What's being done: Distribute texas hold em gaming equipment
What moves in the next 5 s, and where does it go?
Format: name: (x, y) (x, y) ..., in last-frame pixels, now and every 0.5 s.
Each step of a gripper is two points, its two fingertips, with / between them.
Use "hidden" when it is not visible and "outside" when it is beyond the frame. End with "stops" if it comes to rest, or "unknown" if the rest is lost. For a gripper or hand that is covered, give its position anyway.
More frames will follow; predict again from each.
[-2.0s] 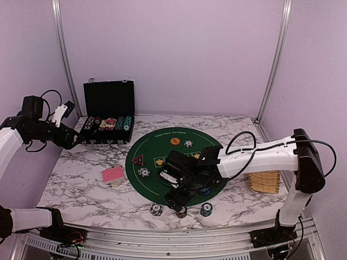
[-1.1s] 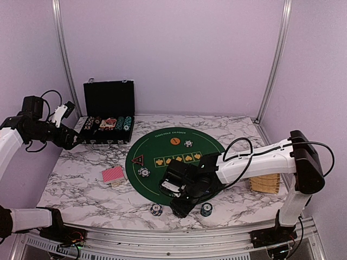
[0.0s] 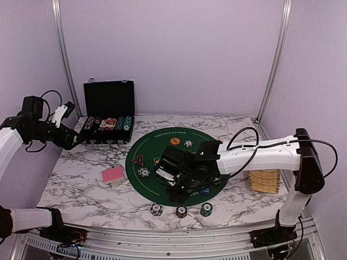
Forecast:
robot's right gripper: (170, 201)/(177, 194) (146, 191)/(152, 185) (142, 184)/(149, 179) (141, 184)/(149, 178) (142, 183)/(151, 176) (155, 184)/(169, 172) (179, 218)/(193, 201) (175, 218)/(187, 204) (175, 217)/(184, 206) (177, 214)/(182, 208) (176, 210)/(182, 204)

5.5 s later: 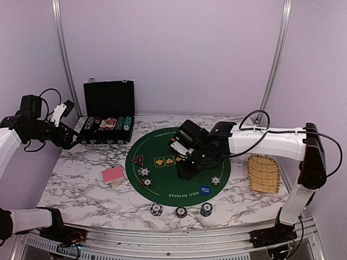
robot's right gripper: (179, 176)/(187, 171) (191, 136)/(198, 134) (197, 144)/(203, 142) (197, 143)/(204, 142) (195, 143)/(205, 141) (189, 139)/(202, 135) (168, 197)/(183, 183) (172, 217)/(185, 202) (174, 218)/(185, 206) (176, 216)/(183, 207) (176, 214)/(182, 206)

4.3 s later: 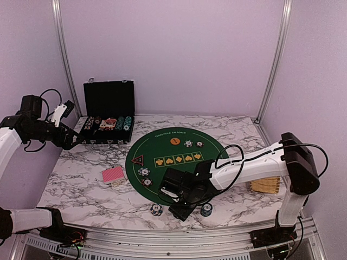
robot's right gripper: (175, 217)/(184, 206) (176, 215)/(183, 207) (176, 210)/(183, 203) (187, 196)/(194, 190) (191, 197)/(198, 192) (190, 199)/(199, 191) (190, 187)/(204, 178) (201, 210)/(216, 198) (198, 212)/(211, 201) (198, 211)/(209, 202) (201, 210)/(209, 202)

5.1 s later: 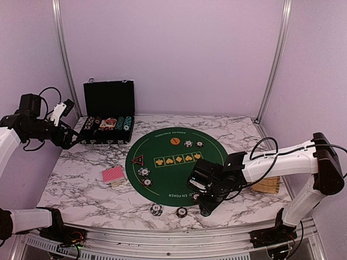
robot's right gripper: (201, 209)/(209, 202) (201, 207)/(208, 201) (190, 196)/(197, 190) (154, 191)/(161, 185) (149, 192)/(155, 186) (148, 192)/(157, 185) (156, 178)/(167, 170) (194, 201)/(209, 190) (200, 208)/(216, 197) (198, 211)/(213, 201) (198, 211)/(210, 202)

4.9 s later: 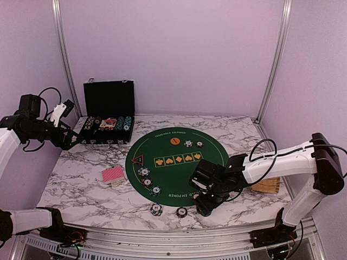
robot's right gripper: (198, 211)/(211, 202) (200, 210)/(209, 204) (202, 209)/(209, 204) (201, 209)/(210, 202) (201, 208)/(210, 202) (202, 208)/(211, 201) (203, 208)/(211, 202) (203, 209)/(213, 202) (206, 208)/(212, 203) (201, 199)/(208, 194) (195, 153)/(202, 150)

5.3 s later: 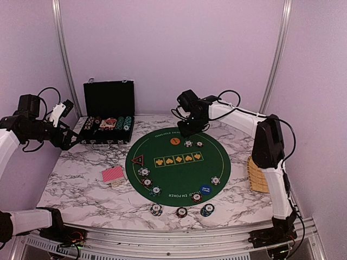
robot's right gripper: (183, 135)/(190, 132) (191, 130)/(198, 128) (192, 138)/(198, 136) (196, 137)/(202, 135) (206, 143)/(213, 141) (207, 146)/(213, 144) (206, 144)/(213, 142) (205, 143)/(213, 140) (197, 145)/(212, 138) (202, 199)/(221, 187) (199, 218)/(216, 207)

